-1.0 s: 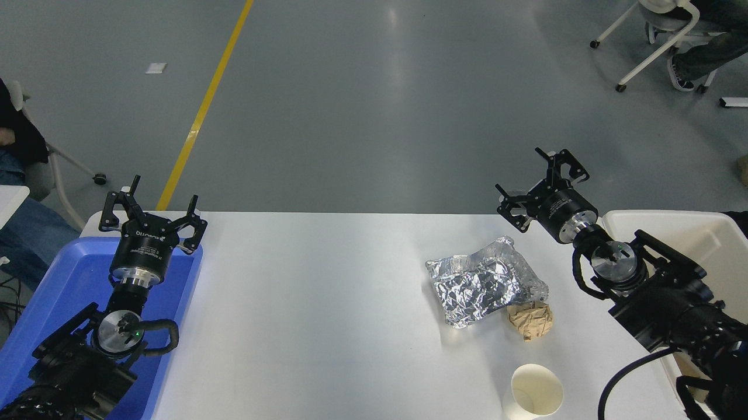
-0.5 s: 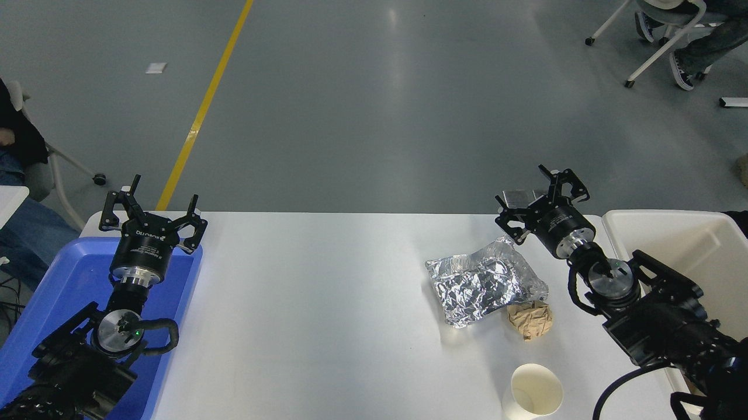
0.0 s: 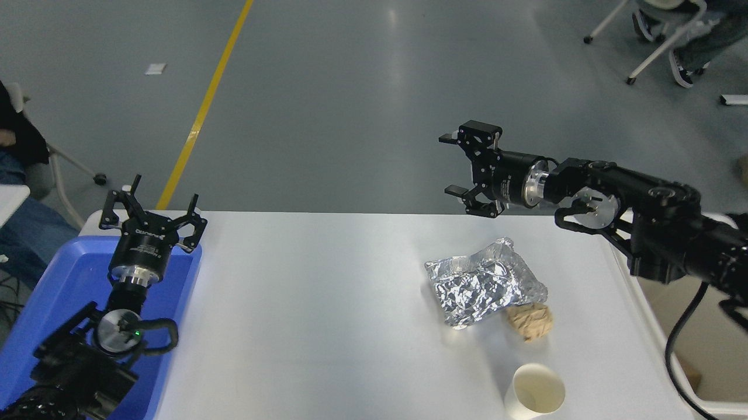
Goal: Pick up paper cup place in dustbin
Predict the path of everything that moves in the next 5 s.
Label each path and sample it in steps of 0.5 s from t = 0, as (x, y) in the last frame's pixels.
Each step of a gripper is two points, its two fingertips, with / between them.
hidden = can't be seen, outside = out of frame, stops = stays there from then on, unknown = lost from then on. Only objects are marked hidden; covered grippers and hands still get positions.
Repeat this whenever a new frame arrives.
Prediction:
white paper cup: (534, 394) (534, 394) (534, 394) (534, 394) (534, 394) (534, 394) (534, 394) (544, 369) (567, 299) (586, 195) (678, 176)
robot's right gripper: (444, 142)/(447, 189) (444, 203)/(493, 213) (493, 198)/(557, 192) (523, 255)/(589, 251) (574, 355)/(636, 356) (549, 383)/(601, 388) (558, 400)/(558, 400) (559, 386)/(559, 386) (594, 312)/(594, 312) (618, 198)/(618, 198) (698, 175)/(698, 175)

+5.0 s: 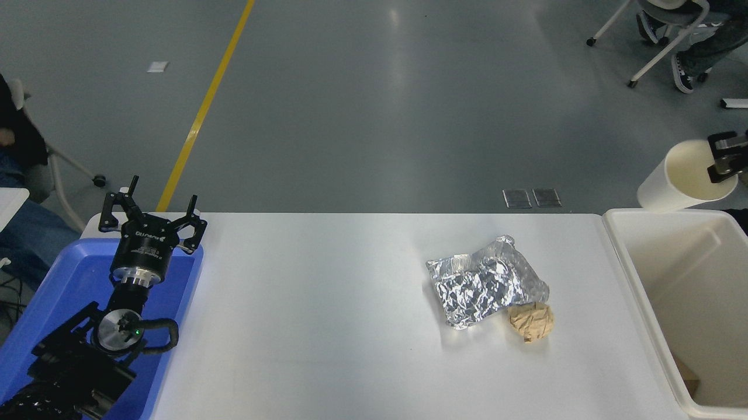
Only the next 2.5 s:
white paper cup: (685, 175) (737, 263) (725, 287) hidden hidden hidden
robot's right gripper: (709, 177)/(709, 177) outside (730, 311)/outside (698, 314)/outside (635, 285)/(690, 295) (548, 254)/(607, 259)

